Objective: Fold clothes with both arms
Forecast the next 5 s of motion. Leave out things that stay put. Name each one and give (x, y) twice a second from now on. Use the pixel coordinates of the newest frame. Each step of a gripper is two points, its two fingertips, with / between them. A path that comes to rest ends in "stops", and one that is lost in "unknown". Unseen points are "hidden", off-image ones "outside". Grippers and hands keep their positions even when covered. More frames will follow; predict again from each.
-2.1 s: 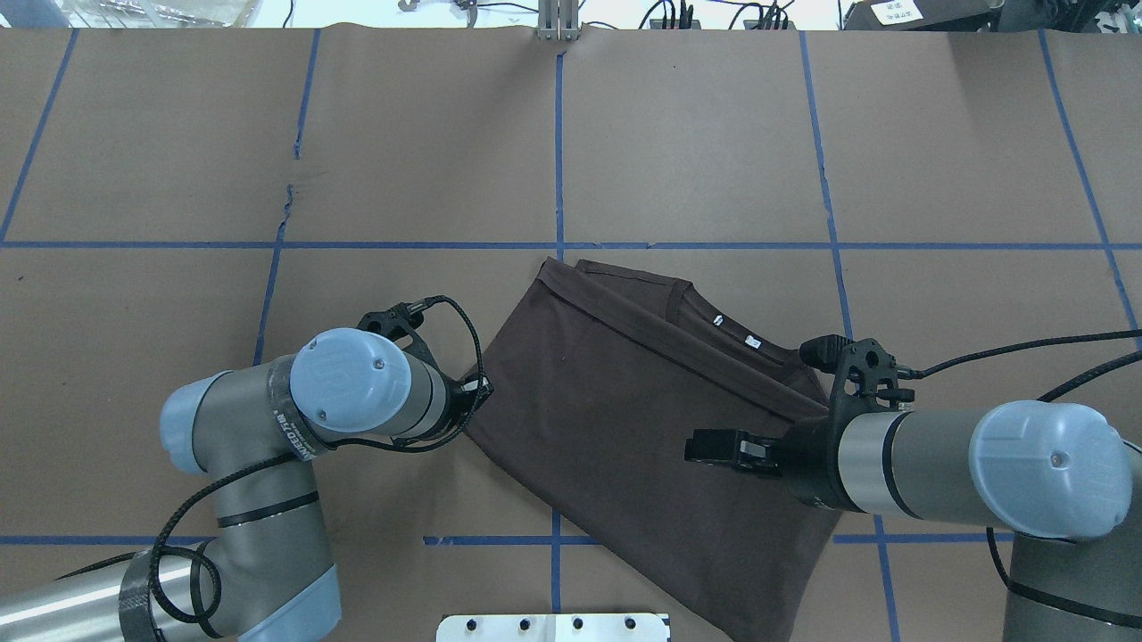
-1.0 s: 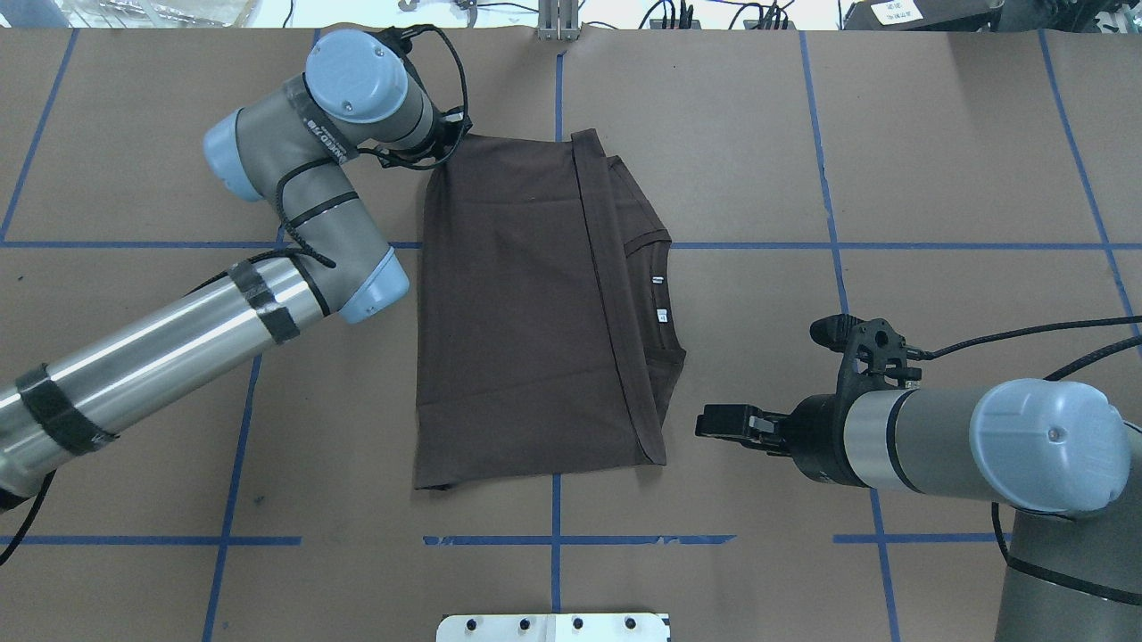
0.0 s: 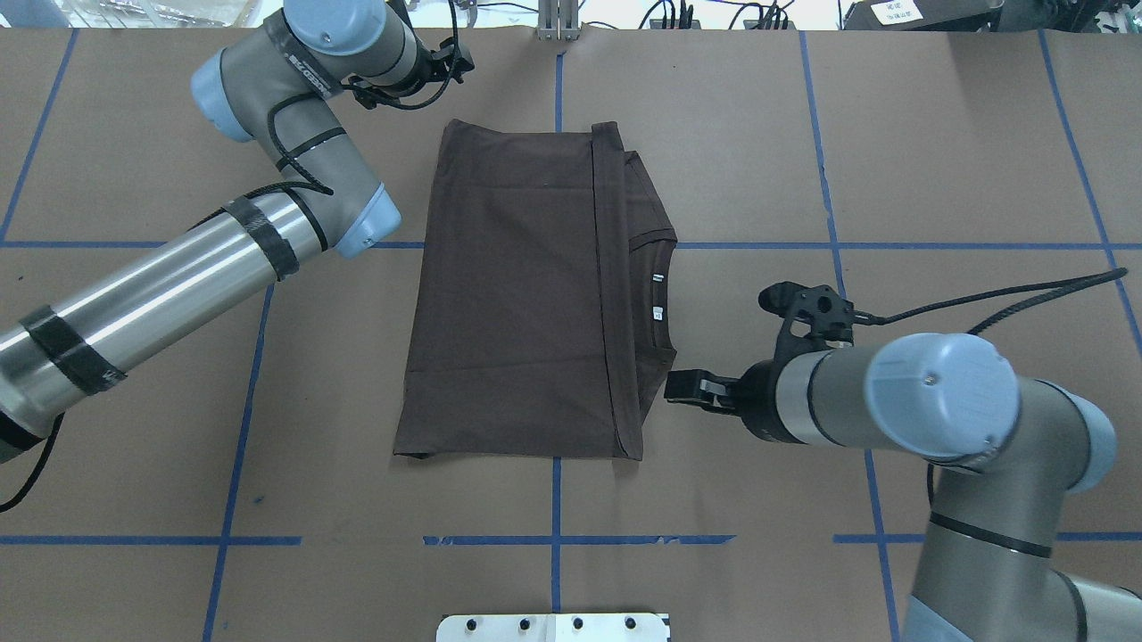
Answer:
robot's left gripper: (402, 100)/(454, 81) (351, 116)/(420, 99) (346, 131)/(420, 114) stops
robot's right gripper: (672, 395)/(740, 412) (606, 380)/(679, 386) (596, 392)/(666, 388) (599, 408)/(667, 400) (602, 416)/(669, 406) (608, 417)/(674, 408) (615, 419)/(682, 410) (626, 418)/(692, 409) (641, 414)/(708, 404) (672, 393)/(738, 384) (634, 366)/(702, 355)

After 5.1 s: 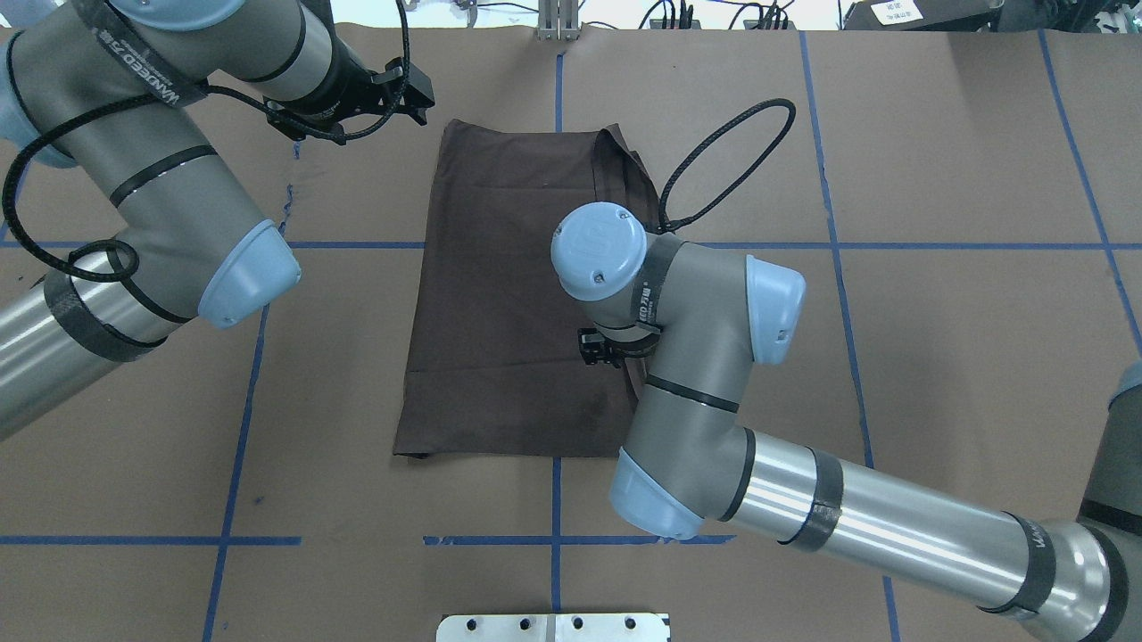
robot's left gripper: (346, 135)/(420, 117) (347, 135)/(420, 117) (347, 134)/(421, 116) (348, 133)/(422, 115) (351, 131)/(425, 113) (356, 137)/(430, 117) (356, 143)/(430, 122) (350, 145)/(425, 124) (351, 145)/(425, 125) (351, 148)/(425, 127) (382, 281)/(448, 252)
robot's right gripper: (621, 362)/(688, 351) (605, 362)/(670, 350) (621, 370)/(685, 359) (638, 363)/(702, 351) (670, 347)/(734, 335) (647, 320)/(713, 310) (626, 267)/(687, 258) (632, 236)/(691, 225) (655, 206)/(714, 194) (650, 179)/(711, 169) (634, 166)/(699, 164)

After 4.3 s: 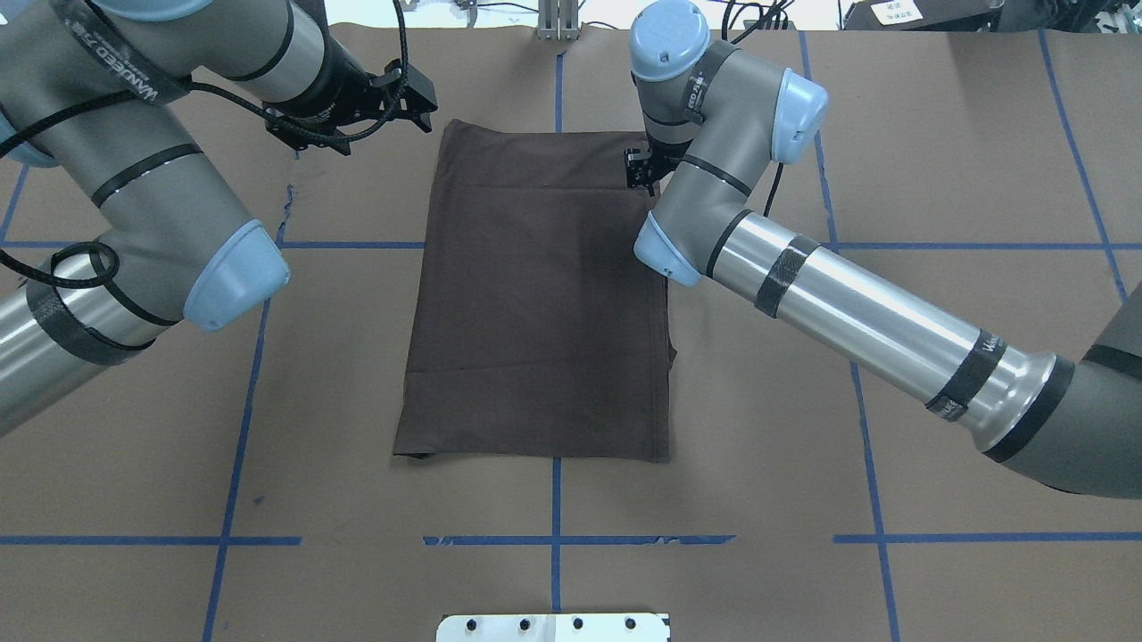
robot's left gripper: (351, 145)/(425, 125) (365, 212)/(435, 187) (397, 362)/(461, 330) (379, 435)/(439, 405) (369, 441)/(425, 414) (381, 440)/(428, 417) (390, 438)/(430, 418) (389, 440)/(429, 421) (395, 441)/(428, 425) (417, 435)/(418, 435) (427, 444)/(428, 443)
robot's right gripper: (654, 191)/(713, 179) (636, 163)/(699, 157) (634, 175)/(700, 178) (616, 190)/(685, 197) (606, 197)/(675, 205) (607, 198)/(675, 207) (608, 199)/(676, 208) (609, 200)/(678, 209) (609, 200)/(677, 208) (611, 201)/(679, 209) (612, 225)/(680, 239)

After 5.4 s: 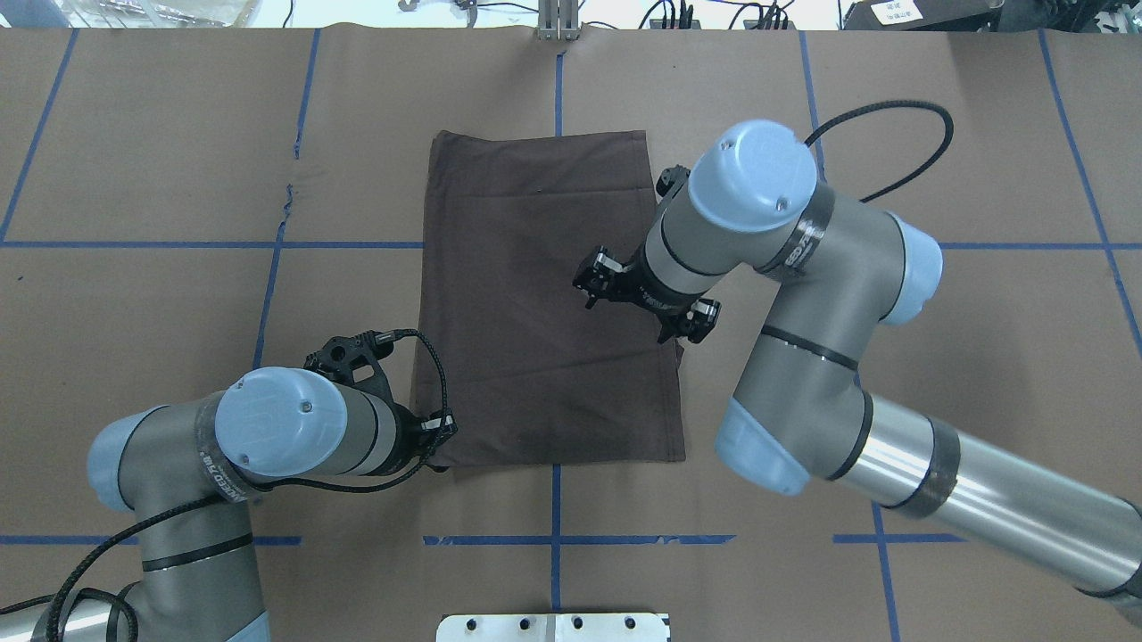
dark brown T-shirt: (548, 303) (548, 304) (548, 305) (548, 305) (548, 305) (548, 305) (548, 305) (548, 305) (547, 306) (540, 324) (526, 361)
robot's left gripper: (429, 446)/(430, 445) (431, 447)/(432, 447) (435, 447)/(436, 446) (438, 445)/(439, 445) (438, 444)/(439, 444) (438, 444)/(439, 444) (438, 444)/(439, 443) (438, 443)/(439, 443) (438, 444)/(439, 443) (437, 454)/(438, 453) (436, 532)/(438, 531)
robot's right gripper: (592, 306)/(657, 337) (578, 388)/(630, 438) (584, 420)/(634, 470) (585, 430)/(635, 478) (588, 431)/(637, 479) (589, 431)/(637, 478) (591, 430)/(625, 465) (604, 438)/(611, 445) (601, 430)/(604, 434) (594, 433)/(597, 437) (588, 485)/(592, 489)

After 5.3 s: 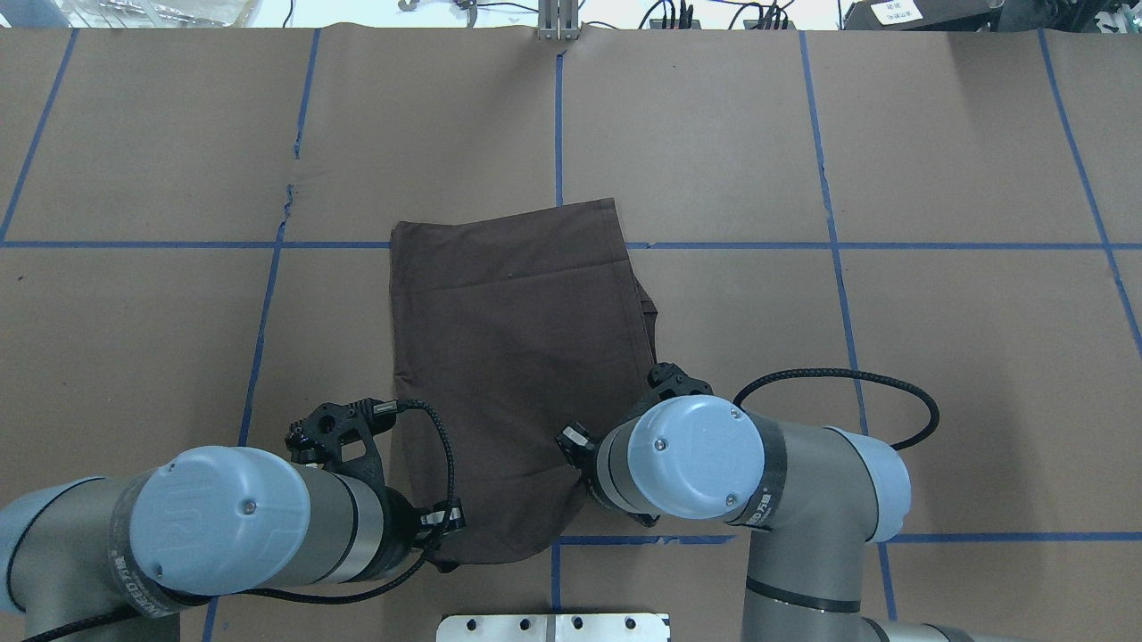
dark brown T-shirt: (519, 378) (524, 333) (524, 312) (522, 297) (520, 274) stops
robot's left gripper: (433, 533)/(435, 533) (418, 423)/(419, 423) (412, 325)/(413, 324) (420, 309)/(421, 308) (399, 195)/(407, 189) (312, 119)/(367, 89) (250, 106)/(315, 84) (16, 63)/(94, 65) outside outside outside
robot's right gripper: (587, 472)/(591, 476) (576, 353)/(579, 357) (561, 286)/(564, 289) (559, 277)/(562, 281) (548, 184)/(555, 194) (569, 113)/(604, 155) (692, 55)/(744, 95) (994, 54)/(1070, 60) outside outside outside

